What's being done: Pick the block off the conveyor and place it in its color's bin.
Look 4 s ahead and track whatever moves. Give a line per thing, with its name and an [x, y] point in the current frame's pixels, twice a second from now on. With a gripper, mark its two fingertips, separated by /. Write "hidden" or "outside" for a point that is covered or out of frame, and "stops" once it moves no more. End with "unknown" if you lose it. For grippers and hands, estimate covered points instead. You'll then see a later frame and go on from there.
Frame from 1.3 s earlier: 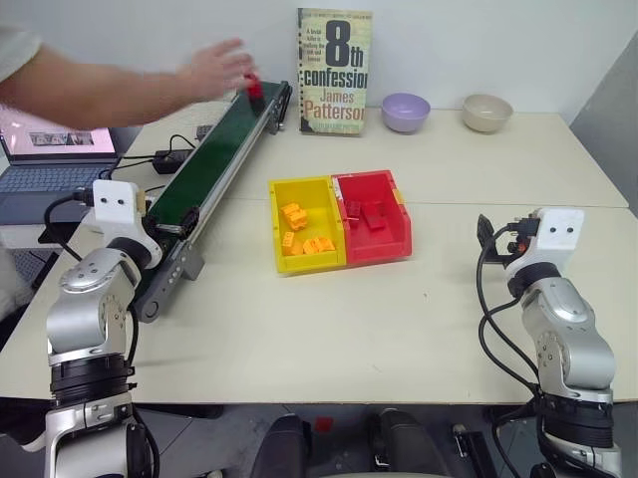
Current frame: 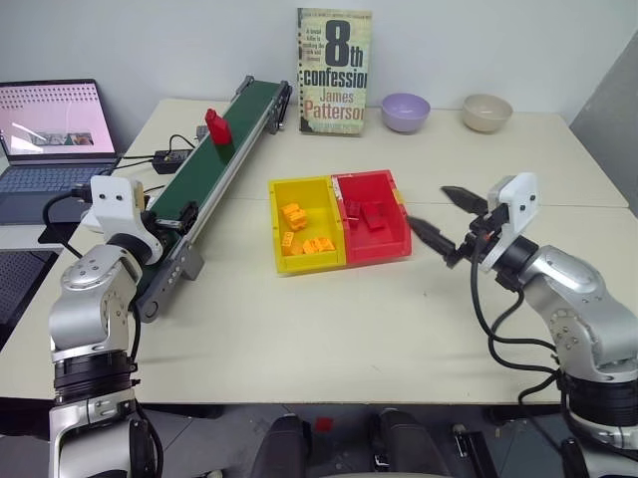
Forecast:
red toy block: [218, 127] [202, 147] [181, 174] [168, 193] [177, 185] [288, 189] [369, 207] [363, 227] [357, 231]
left gripper: [149, 196]/[193, 203] [157, 193]/[200, 198] [156, 193]/[200, 198] [157, 195]/[188, 198] [169, 184]/[194, 189] [291, 186]/[305, 198] [378, 185]/[387, 206] [356, 171]/[371, 200] [288, 173]/[308, 206]
right gripper: [406, 217]/[441, 188] [376, 250]/[398, 207] [372, 249]/[395, 206] [371, 248]/[395, 205] [374, 245]/[398, 204] [388, 253]/[422, 217] [404, 256]/[446, 228] [409, 248]/[452, 223] [403, 241]/[438, 210]

